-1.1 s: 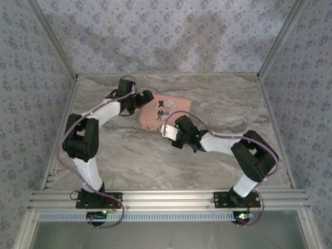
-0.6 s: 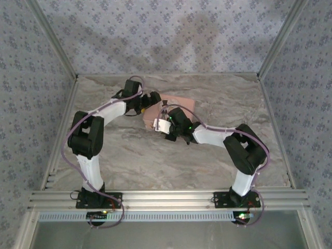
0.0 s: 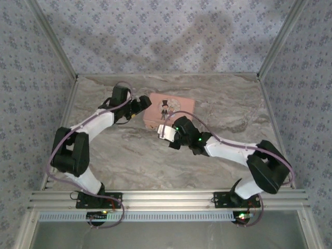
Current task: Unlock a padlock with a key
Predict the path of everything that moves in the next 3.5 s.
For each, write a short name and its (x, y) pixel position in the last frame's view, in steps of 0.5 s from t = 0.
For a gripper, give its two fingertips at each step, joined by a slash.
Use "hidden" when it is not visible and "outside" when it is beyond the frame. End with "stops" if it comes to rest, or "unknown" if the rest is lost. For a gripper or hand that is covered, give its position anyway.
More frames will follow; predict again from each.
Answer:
robot's left gripper: (137, 111)/(150, 102) (133, 122)/(146, 114) (124, 128)/(139, 121) (123, 131)/(138, 123) (121, 129)/(136, 121) (100, 112)/(118, 107) (90, 125)/(107, 121) (93, 120)/(110, 118)
robot's right gripper: (165, 135)/(165, 135) (180, 136)/(180, 136) (211, 131)/(211, 131) (213, 139)/(213, 139) (207, 129)/(224, 134) (222, 113)/(241, 117) (227, 119)/(245, 122) (225, 118)/(243, 120)

